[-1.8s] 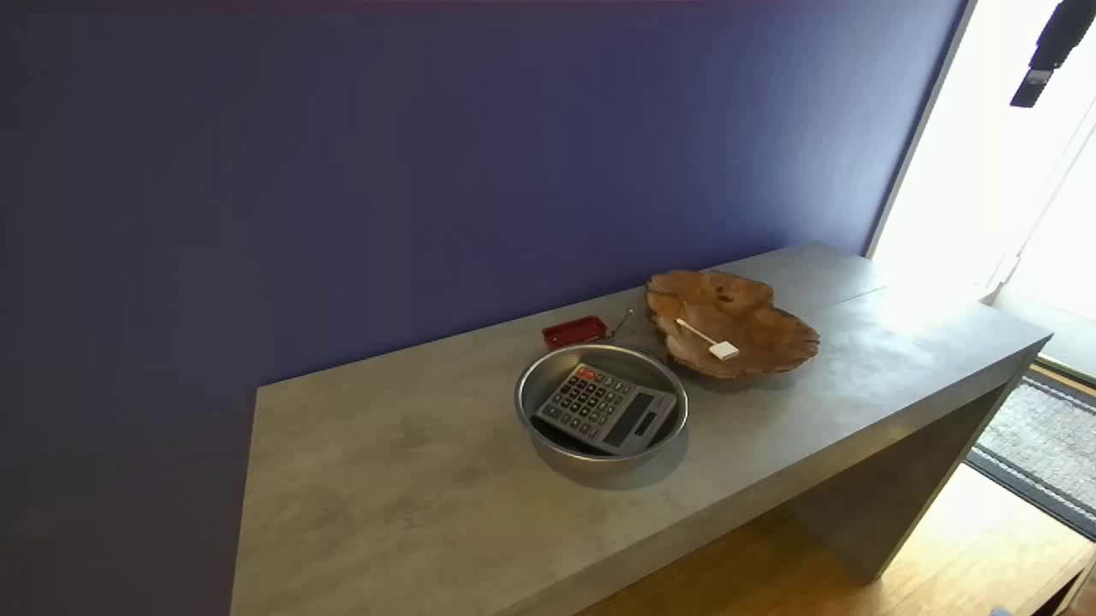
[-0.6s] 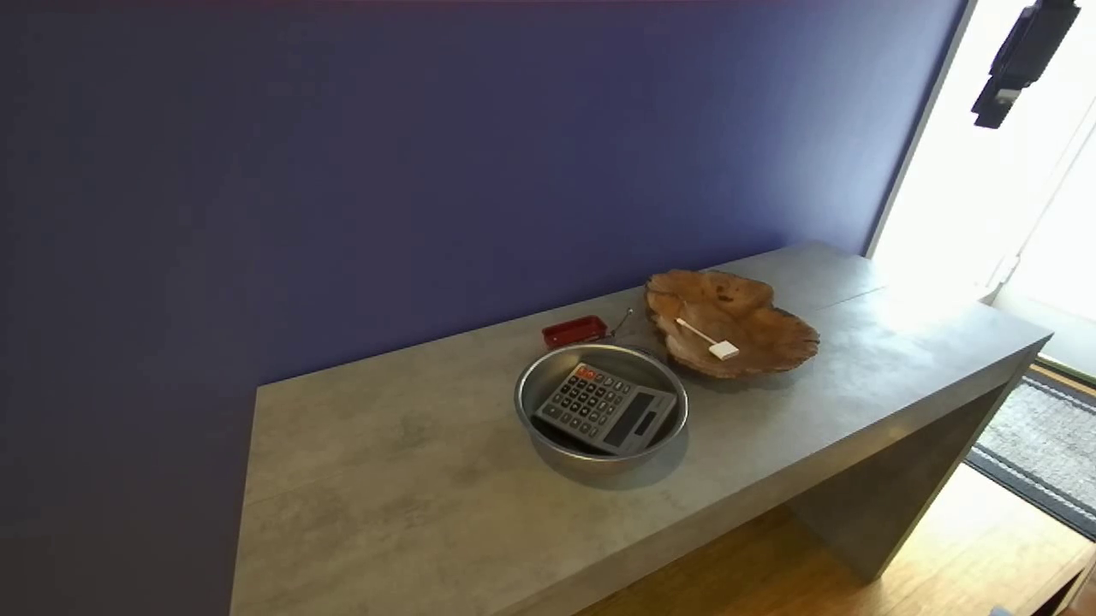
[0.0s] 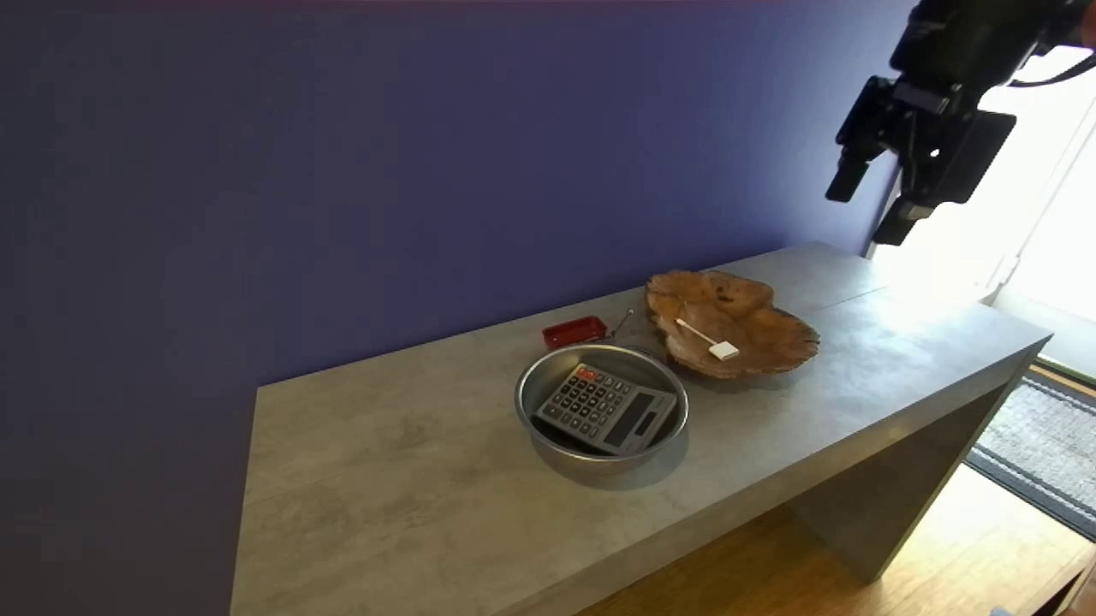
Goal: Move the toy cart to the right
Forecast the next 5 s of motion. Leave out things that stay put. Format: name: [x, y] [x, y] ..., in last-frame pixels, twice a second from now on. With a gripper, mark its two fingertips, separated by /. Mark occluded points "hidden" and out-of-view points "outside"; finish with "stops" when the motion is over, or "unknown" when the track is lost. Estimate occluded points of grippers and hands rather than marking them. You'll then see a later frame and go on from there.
gripper: [837, 198]/[881, 238] [734, 233]/[761, 275] [720, 244]/[738, 288] [651, 289]/[655, 326] [628, 292]/[631, 324] [619, 279]/[645, 304] [609, 283]/[640, 307] [578, 298]/[604, 327] [579, 280]/[604, 307] [573, 265]/[598, 295] [575, 272]/[600, 307]

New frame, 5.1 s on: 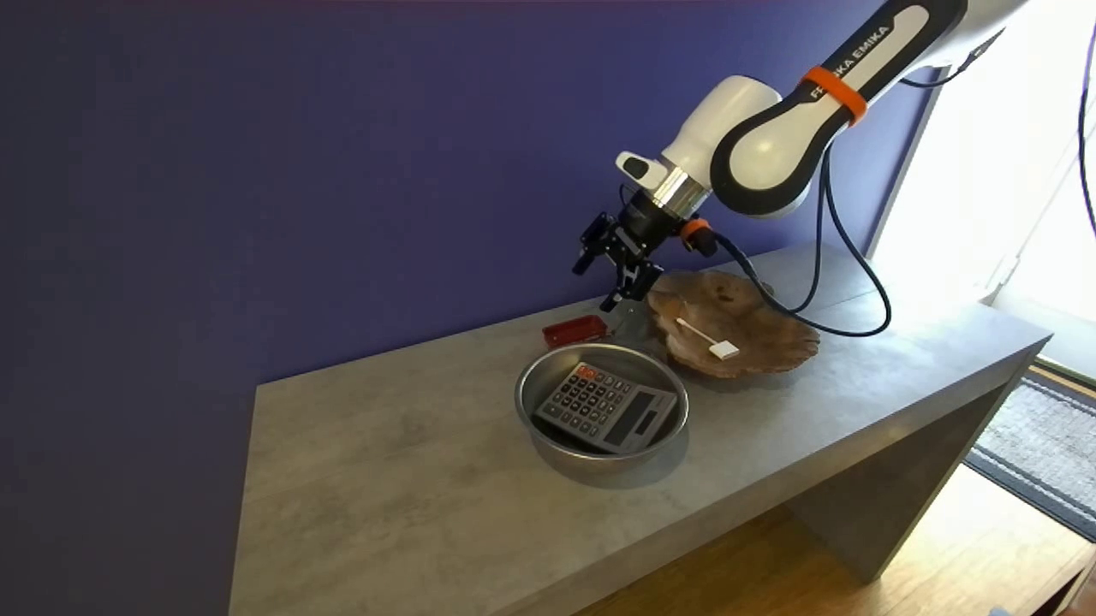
red toy cart: [579, 334] [579, 334] [579, 334] [578, 334] [575, 334] [567, 305] [640, 261] [722, 272] [740, 274] [808, 247] [841, 243]
gripper: [576, 275]/[602, 310] [577, 305]/[601, 334] [583, 322]/[596, 337] [588, 333]/[600, 346] [589, 339]/[591, 340] [578, 314]/[579, 315] [646, 254]/[647, 256] [752, 278]/[753, 279] [754, 277]/[756, 278] [819, 242]/[820, 243] [872, 251]/[872, 252]

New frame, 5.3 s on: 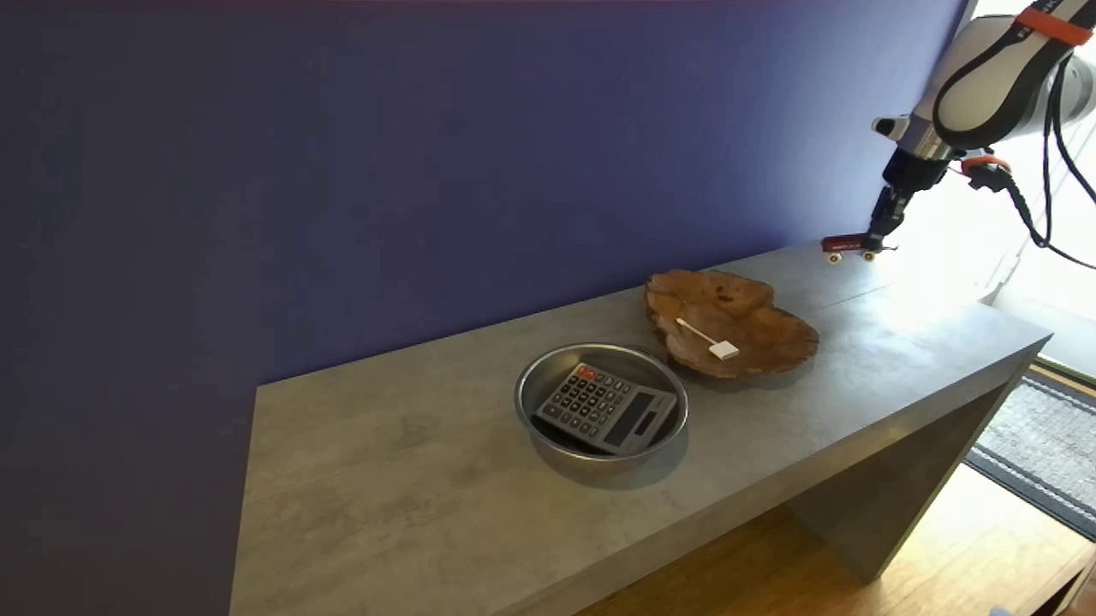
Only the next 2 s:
red toy cart: [853, 245] [879, 243] [866, 241] [849, 236] [840, 243]
gripper: [865, 246]/[865, 247] [889, 246]/[888, 247] [872, 246]/[870, 247] [853, 239]/[852, 240] [842, 249]/[841, 250]

